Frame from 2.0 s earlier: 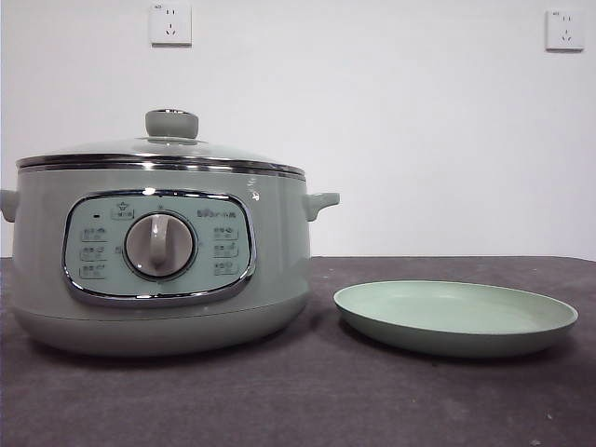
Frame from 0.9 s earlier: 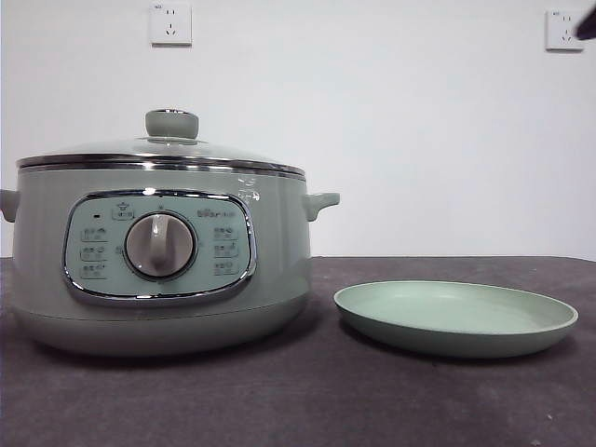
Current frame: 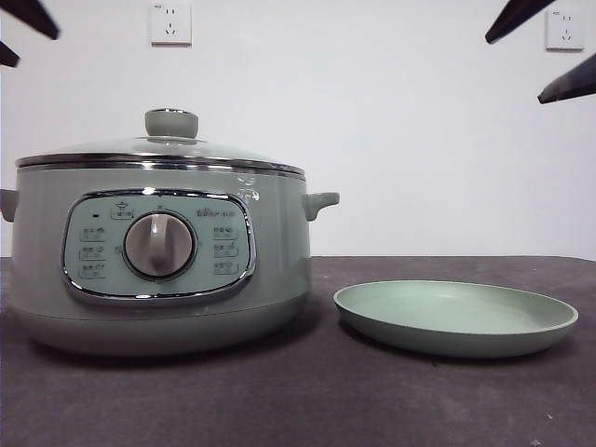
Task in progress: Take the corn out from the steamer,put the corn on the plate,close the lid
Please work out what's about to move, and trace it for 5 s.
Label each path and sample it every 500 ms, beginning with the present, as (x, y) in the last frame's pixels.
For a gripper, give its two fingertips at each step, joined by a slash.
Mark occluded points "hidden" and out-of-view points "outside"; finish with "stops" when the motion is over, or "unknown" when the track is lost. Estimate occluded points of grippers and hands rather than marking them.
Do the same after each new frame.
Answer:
glass lid with knob: (161, 149) (161, 149) (161, 149) (160, 145) (128, 79) (54, 0) hidden hidden hidden hidden hidden
left gripper: (18, 63)/(57, 36) (101, 74)/(152, 29) (158, 117)/(217, 94) (157, 131)/(204, 128) (136, 65)/(183, 61) outside outside outside outside outside outside
right gripper: (487, 41)/(539, 101) (485, 38)/(541, 103) (489, 47)/(546, 110) (485, 45)/(541, 108) (415, 27)/(467, 91) (266, 58)/(327, 107) (196, 117)/(262, 147) (168, 188)/(232, 202) (161, 229)/(204, 234) (188, 198)/(215, 195) (273, 87)/(304, 76)

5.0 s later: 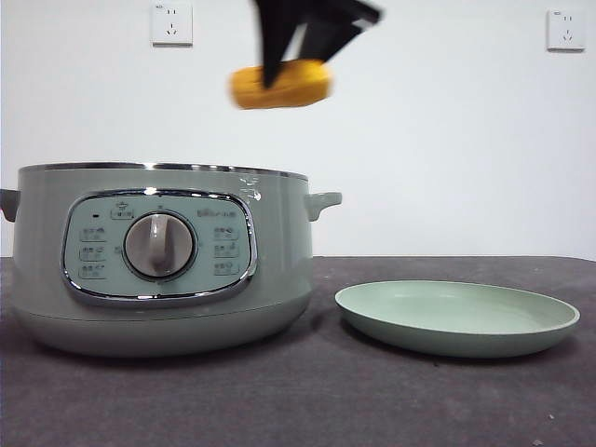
glass lid with knob: hidden (80, 0) (101, 3) (101, 3) (105, 6) (115, 25) (129, 76) (151, 128) (160, 145) (159, 148) (162, 149)
yellow corn cob: (280, 85) (428, 74) (489, 162) (477, 270) (467, 303) stops
left gripper: outside outside outside outside outside outside (130, 67)/(178, 65) (151, 109)/(197, 107) (160, 132)/(205, 130) (158, 135)/(204, 133) (152, 136)/(213, 123)
right gripper: (267, 88)/(298, 76) (412, 81)/(443, 65) (471, 173)/(501, 153) (460, 279)/(490, 264) (445, 312)/(486, 298) (436, 288)/(500, 278) (442, 176)/(508, 180) (464, 121)/(533, 128) (469, 116)/(539, 124) (469, 116)/(539, 124) (489, 93)/(542, 101)

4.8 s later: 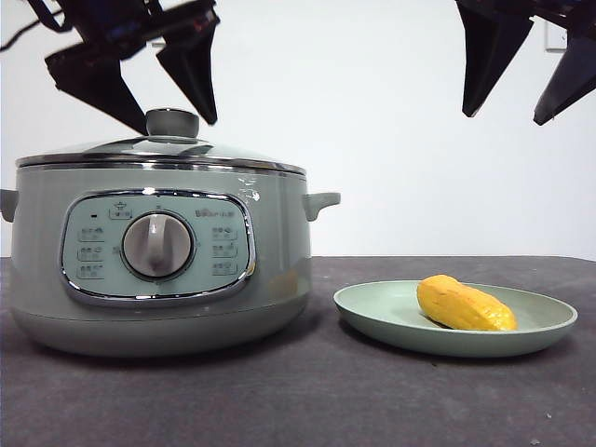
right gripper: (468, 115)/(538, 124) (514, 66)/(547, 74) (558, 27)/(562, 35) (591, 29)/(594, 38) (592, 28)/(594, 37) (592, 28)/(594, 37) (592, 29)/(594, 37) outside outside outside outside

